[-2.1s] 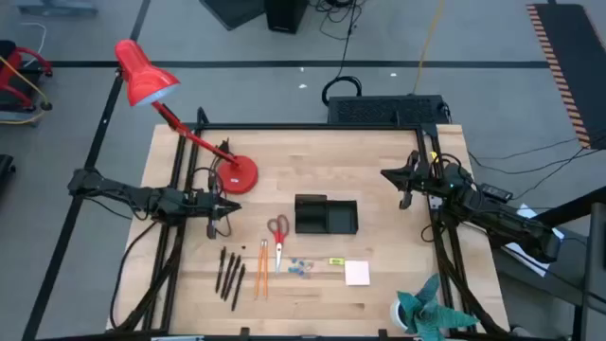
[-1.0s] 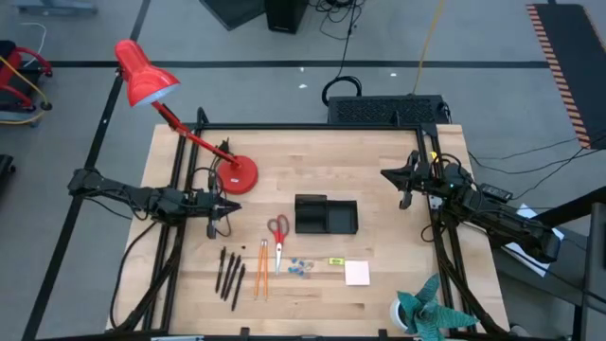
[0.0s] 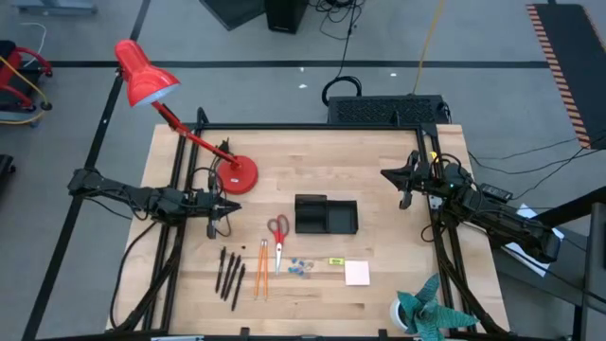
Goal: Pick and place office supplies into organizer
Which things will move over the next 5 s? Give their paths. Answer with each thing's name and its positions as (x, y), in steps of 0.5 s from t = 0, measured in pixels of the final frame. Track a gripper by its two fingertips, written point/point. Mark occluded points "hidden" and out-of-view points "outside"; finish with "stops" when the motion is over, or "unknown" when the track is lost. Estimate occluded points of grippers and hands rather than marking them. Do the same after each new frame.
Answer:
robot's right gripper: (379, 175)/(379, 175) (379, 175)/(379, 175) (379, 175)/(379, 175) (379, 175)/(379, 175) (379, 175)/(379, 175) (379, 175)/(379, 175) (379, 175)/(379, 175) (379, 174)/(379, 174) (383, 180)/(382, 174) (359, 201)/(358, 186) (343, 230)/(340, 213)

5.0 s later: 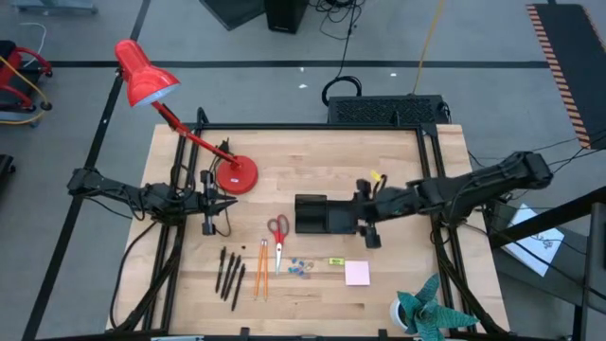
pink sticky note pad: (357, 273) (357, 273) (357, 273) (357, 276) (357, 278) (356, 277) (354, 276) (352, 272) (352, 255) (347, 240) (345, 218)
robot's right gripper: (343, 230)/(340, 213) (348, 259)/(347, 237) (355, 276)/(354, 254) (356, 284)/(357, 263) (355, 287)/(355, 266) (359, 282)/(360, 261) (362, 265)/(363, 262) (357, 261)/(357, 261) (353, 251)/(353, 251) (347, 237)/(347, 236) (349, 216)/(349, 216)

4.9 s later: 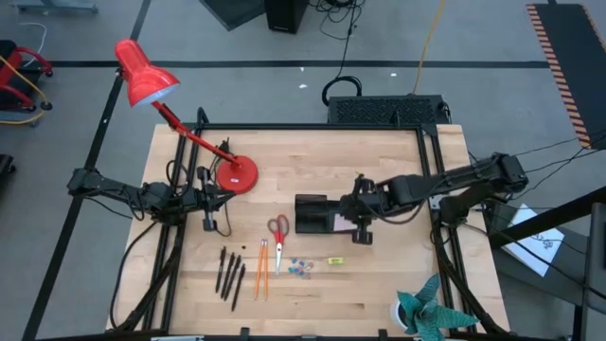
robot's left gripper: (236, 191)/(236, 194) (236, 189)/(236, 192) (236, 189)/(236, 192) (236, 189)/(237, 192) (236, 189)/(237, 192) (236, 189)/(237, 192) (234, 187)/(234, 189) (233, 186)/(234, 188) (233, 182)/(234, 185) (241, 192)/(241, 195) (259, 228)/(260, 239)
robot's right gripper: (349, 217)/(349, 216) (347, 212)/(347, 212) (344, 206)/(344, 205) (344, 215)/(344, 215) (342, 219)/(343, 209) (342, 220)/(342, 215) (332, 217)/(332, 217) (343, 211)/(343, 211) (353, 207)/(353, 207) (355, 202)/(355, 202) (355, 202)/(355, 202)

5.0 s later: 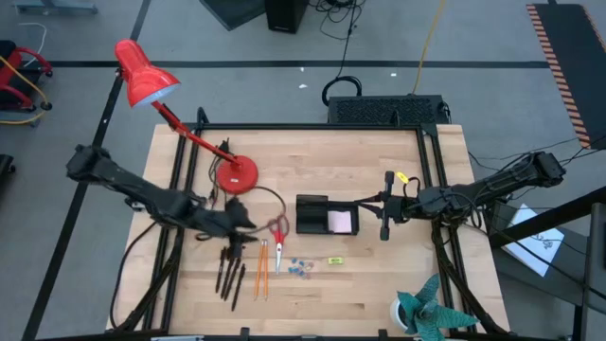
robot's left gripper: (259, 228)/(260, 239) (269, 238)/(275, 246) (262, 247)/(270, 251) (255, 259)/(266, 264) (256, 256)/(267, 262) (258, 253)/(269, 258) (260, 256)/(271, 262) (265, 255)/(276, 260) (268, 256)/(279, 261) (266, 259)/(276, 264) (265, 261)/(275, 266)

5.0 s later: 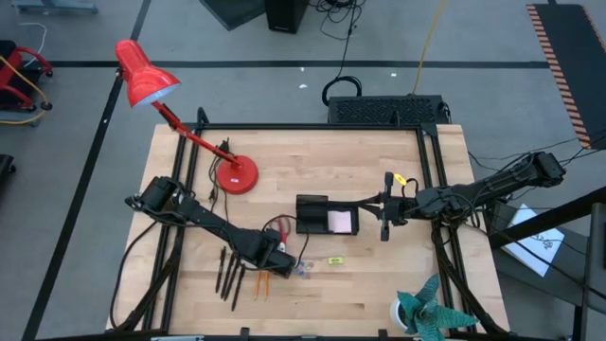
orange pencil: (267, 270) (270, 267) (271, 267) (282, 245) (293, 222) (307, 194) (319, 197) (320, 201) (316, 202) stops
robot's left gripper: (265, 261)/(275, 266) (272, 265)/(274, 266) (278, 260)/(279, 261) (289, 262)/(291, 263) (303, 225)/(304, 227) (316, 184)/(317, 186) (332, 185)/(334, 187) (328, 192)/(330, 194) (323, 194)/(324, 196) (322, 198)/(323, 200) (321, 200)/(323, 202)

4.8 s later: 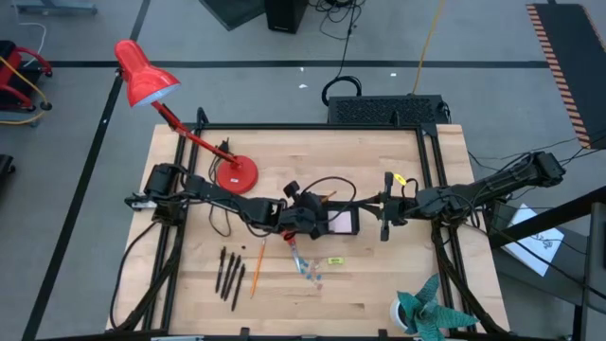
robot's left gripper: (322, 200)/(323, 202) (321, 198)/(323, 200) (320, 197)/(321, 199) (321, 198)/(323, 201) (320, 195)/(326, 205) (285, 227)/(291, 238) (259, 269)/(267, 274) (259, 264)/(268, 270) (260, 254)/(269, 260) (260, 260)/(269, 265) (258, 262)/(266, 267)

